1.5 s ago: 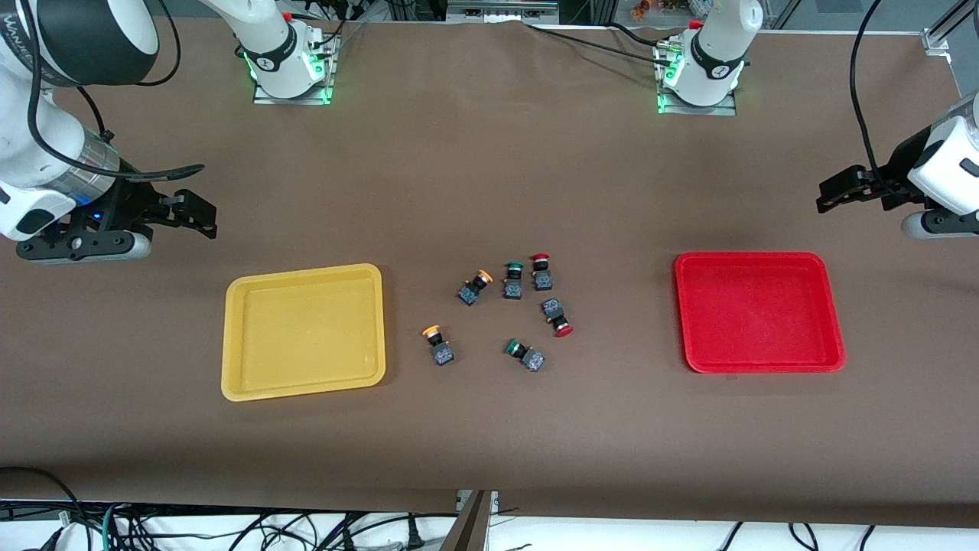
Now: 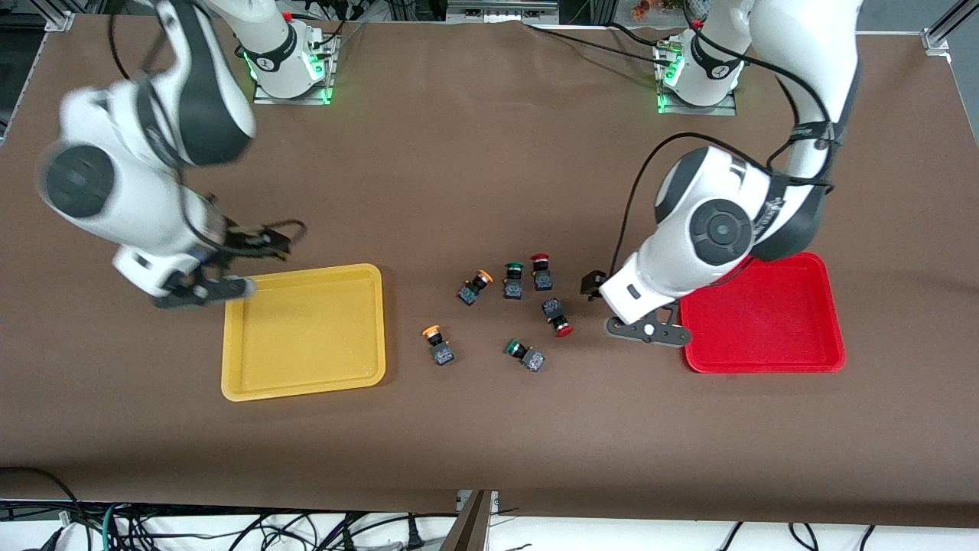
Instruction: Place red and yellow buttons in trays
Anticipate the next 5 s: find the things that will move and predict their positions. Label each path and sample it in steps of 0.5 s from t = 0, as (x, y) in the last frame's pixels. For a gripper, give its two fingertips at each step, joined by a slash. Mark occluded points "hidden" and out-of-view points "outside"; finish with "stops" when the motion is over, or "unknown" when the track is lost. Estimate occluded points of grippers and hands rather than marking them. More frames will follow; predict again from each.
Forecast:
yellow-capped push button: (438, 344) (438, 344) (438, 344) (437, 345) (434, 349) hidden (311, 341) hidden hidden (309, 338) (309, 338)
robot's left gripper: (590, 295)/(638, 303) (554, 294)/(597, 296) (535, 284)/(575, 283) (530, 280)/(570, 277) (529, 278)/(568, 276) (532, 278)/(564, 276) (547, 279)/(564, 278) (652, 284)/(671, 290) (698, 291)/(713, 302) (711, 297)/(725, 311) (678, 294)/(708, 325)
robot's right gripper: (231, 266)/(283, 258) (354, 314)/(398, 301) (399, 341)/(439, 330) (416, 345)/(454, 336) (425, 341)/(439, 337) (359, 340)/(374, 335) (300, 335)/(314, 330) (289, 335)/(325, 324) (387, 290)/(427, 297) (450, 275)/(486, 290) (459, 277)/(486, 289)

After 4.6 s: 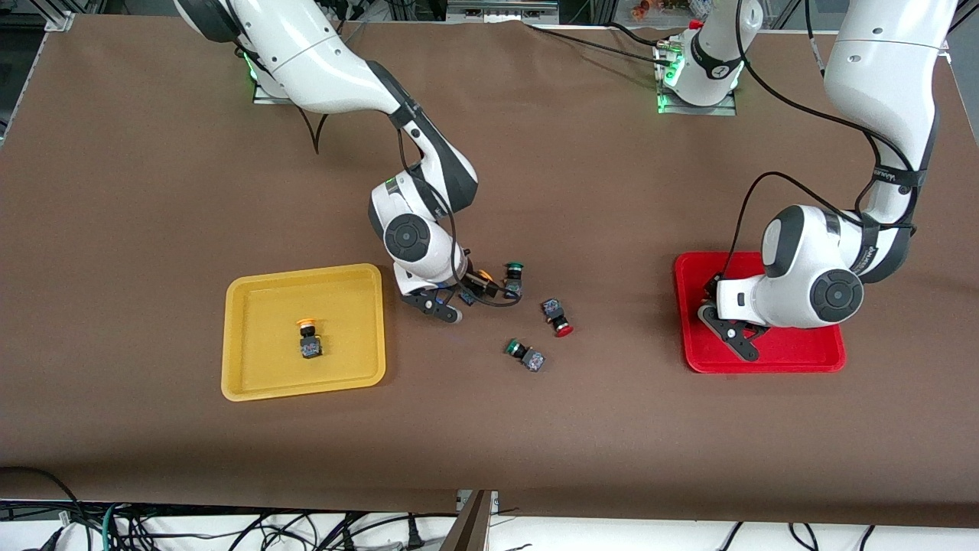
yellow-capped push button: (474, 286) (469, 288) (420, 302) (363, 319) (352, 323) stops
red-capped push button: (557, 317) (557, 317) (557, 317) (557, 317) hidden hidden hidden (762, 326) stops
robot's left gripper: (709, 295)/(726, 313) (663, 297)/(693, 328) (568, 322)/(604, 343) (538, 317)/(574, 330) (546, 314)/(574, 325) (589, 315)/(602, 321) (708, 317)/(718, 328) (765, 312)/(777, 331) (753, 304)/(779, 341) (776, 267)/(821, 296) (814, 241)/(872, 262)
robot's right gripper: (453, 275)/(487, 290) (463, 279)/(484, 288) (428, 292)/(442, 296) (349, 315)/(365, 316) (331, 315)/(367, 316) (281, 311)/(328, 313) (209, 244)/(263, 242) (173, 209)/(230, 205) (171, 213)/(228, 209) (157, 223)/(217, 219) (160, 224)/(219, 220)

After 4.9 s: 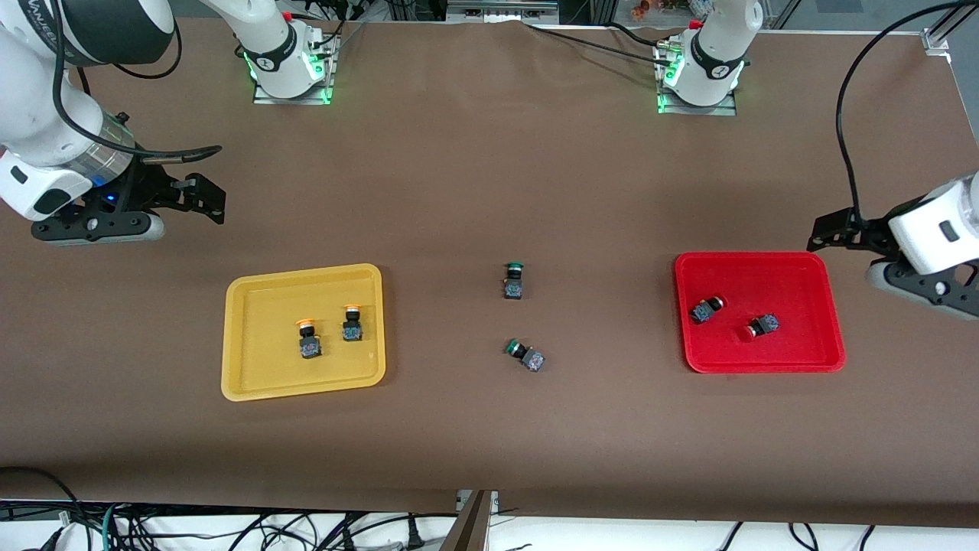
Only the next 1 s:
robot's left gripper: (810, 245)/(867, 266) (823, 218)/(884, 234) (816, 205)/(878, 213)

